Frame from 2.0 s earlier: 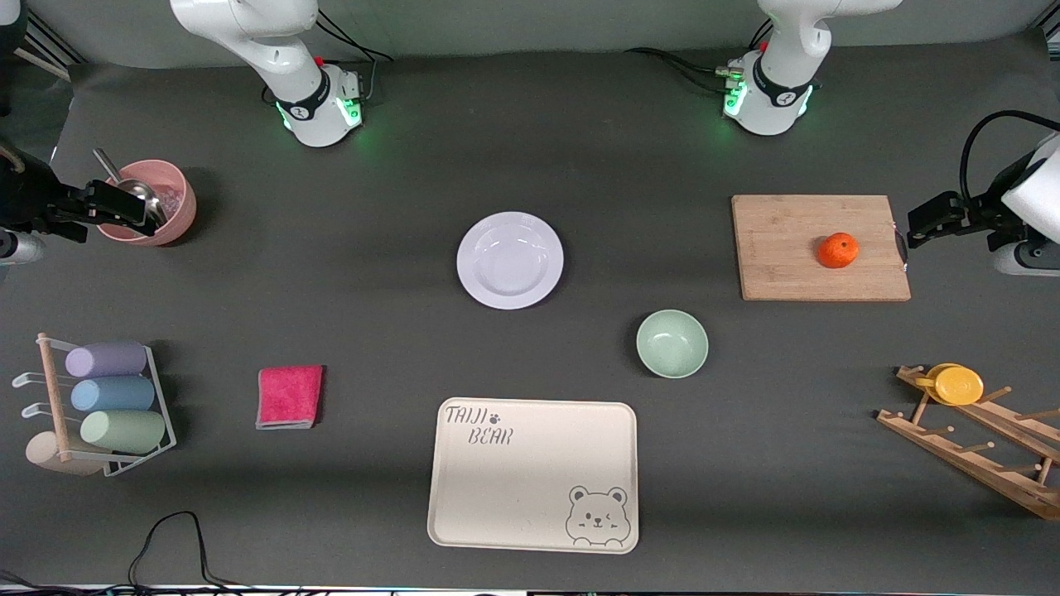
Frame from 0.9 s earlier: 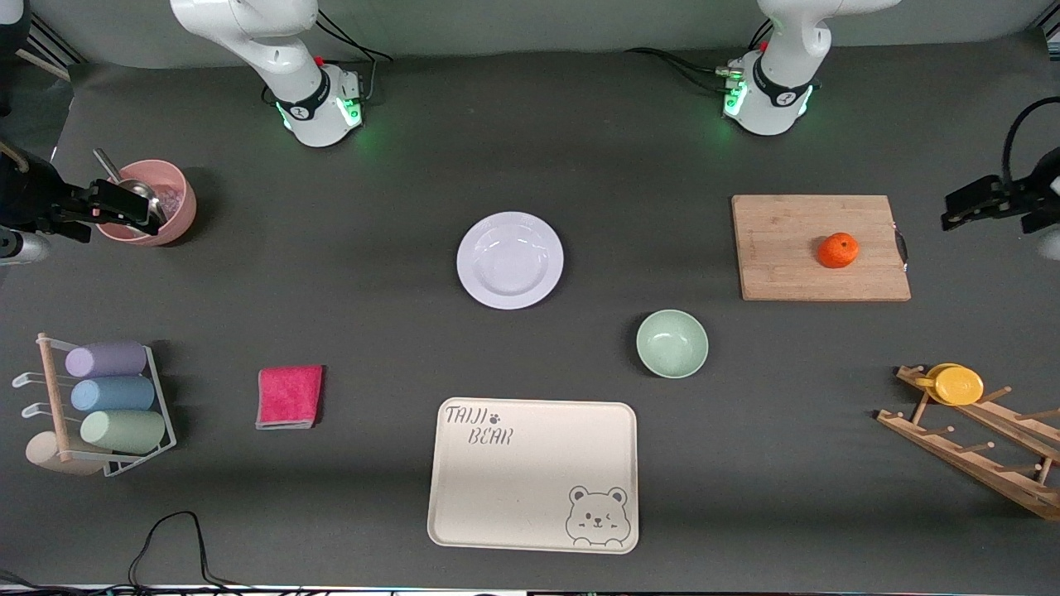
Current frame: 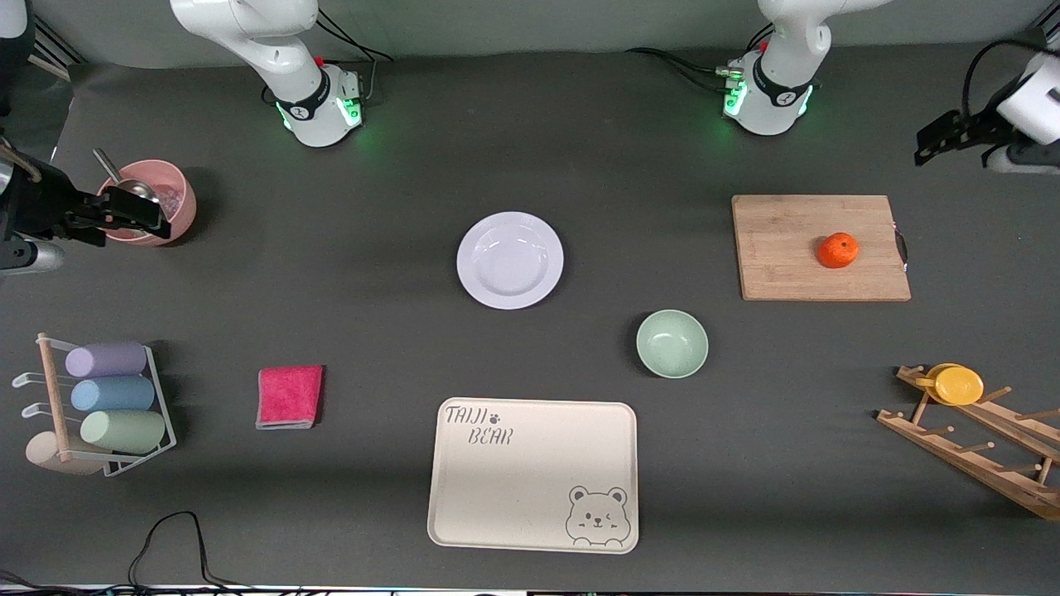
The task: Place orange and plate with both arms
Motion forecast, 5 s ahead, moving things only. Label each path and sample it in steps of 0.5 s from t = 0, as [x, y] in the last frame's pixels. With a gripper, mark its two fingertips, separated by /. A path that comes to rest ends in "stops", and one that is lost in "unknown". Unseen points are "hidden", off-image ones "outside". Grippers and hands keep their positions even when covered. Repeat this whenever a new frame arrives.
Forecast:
orange: [838, 250] [838, 250] [838, 250] [837, 251] [835, 253] [836, 253] [842, 251] [918, 226] [893, 214] [663, 219] [546, 221]
robot's left gripper: [919, 161]/[982, 162] [864, 211]/[917, 213] [830, 227]/[877, 230] [824, 240]/[868, 241] [817, 248]/[860, 250] [818, 251]/[860, 253] [823, 252]/[855, 254] [892, 224]/[932, 226] [869, 211]/[915, 213] [638, 216]/[679, 213] [518, 222]/[554, 217]
robot's right gripper: [109, 240]/[168, 233] [200, 261]/[239, 253] [263, 291]/[287, 291] [319, 300]/[339, 304] [353, 307]/[364, 311] [392, 297]/[392, 295] [403, 289]/[404, 282] [404, 286]/[405, 281] [397, 293]/[398, 289] [393, 307]/[395, 303] [393, 318]/[395, 316]

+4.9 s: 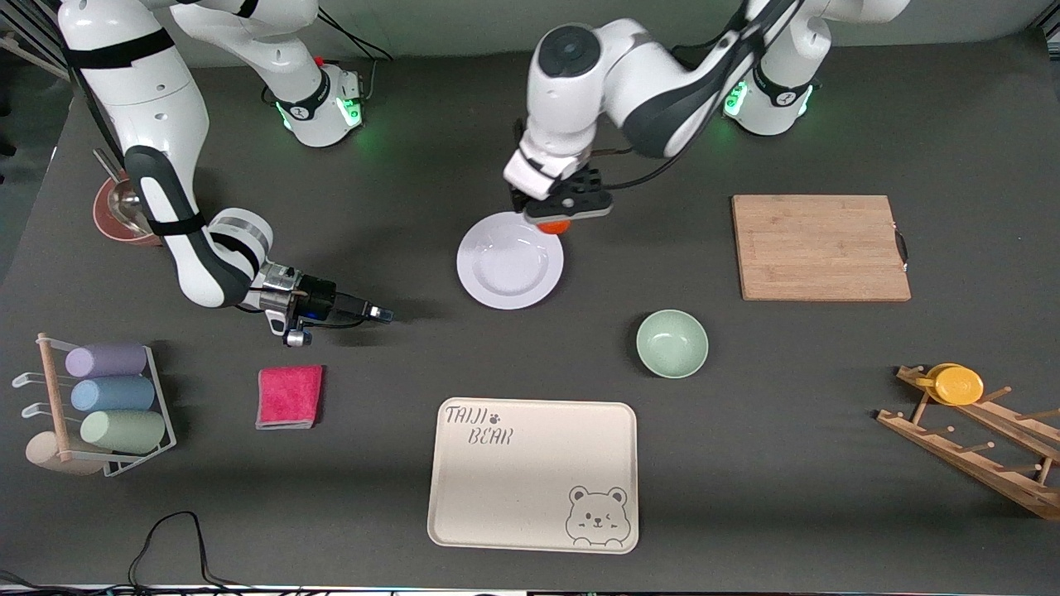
orange: [553, 219] [513, 232] hidden hidden hidden [510, 250] stops
robot's left gripper: [531, 218]/[569, 213] [493, 232]/[526, 226] [498, 254]/[530, 248] [495, 253]/[525, 248] [491, 264]/[533, 257] [531, 255]/[581, 247] [705, 253]/[767, 243] [857, 270]/[921, 260] [911, 269]/[978, 261] [914, 258]/[986, 254] [907, 250]/[980, 247]
robot's right gripper: [391, 319]/[393, 317] [421, 305]/[423, 305] [428, 287]/[430, 285] [431, 287]/[433, 284] [440, 283]/[443, 274] [452, 272]/[458, 258] [458, 268]/[465, 250] [465, 270]/[473, 252] [473, 273]/[479, 261] [477, 271]/[478, 269] [477, 271]/[477, 270]

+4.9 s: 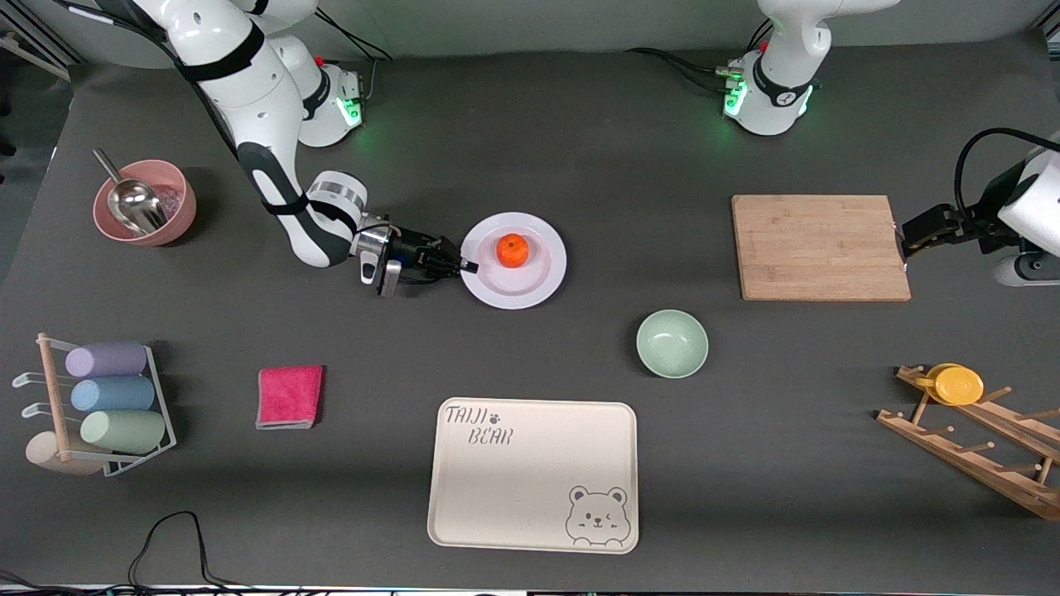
orange: [513, 250] [518, 250] [523, 269] [517, 337] [510, 405] [509, 452] [519, 452] [528, 452] stops
pale lavender plate: [513, 260] [519, 260] [523, 282] [516, 350] [509, 420] [507, 467] [517, 466] [526, 466] stops
robot's right gripper: [477, 271]/[477, 270] [482, 272]/[482, 270] [482, 294]/[482, 292] [473, 359]/[473, 358] [462, 432]/[462, 432] [457, 479]/[458, 479] [479, 469]/[480, 469] [481, 468]/[483, 469] [470, 469]/[480, 471] [443, 484]/[454, 485] [387, 461]/[406, 458]

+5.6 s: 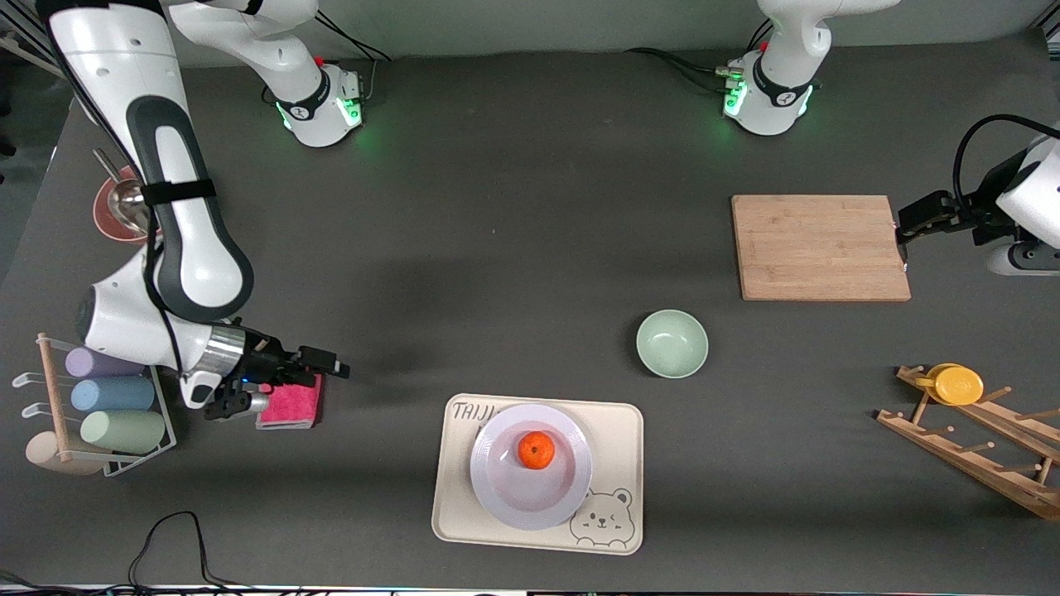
robot's right gripper: [316, 383]/[347, 375] [242, 352]/[284, 340] [206, 316]/[257, 308] [130, 286]/[193, 276] [41, 264]/[107, 258] [131, 280]/[194, 268] [134, 276]/[187, 266] [107, 273]/[167, 266] [53, 267]/[119, 264] [26, 264]/[96, 263] [11, 263]/[82, 264]

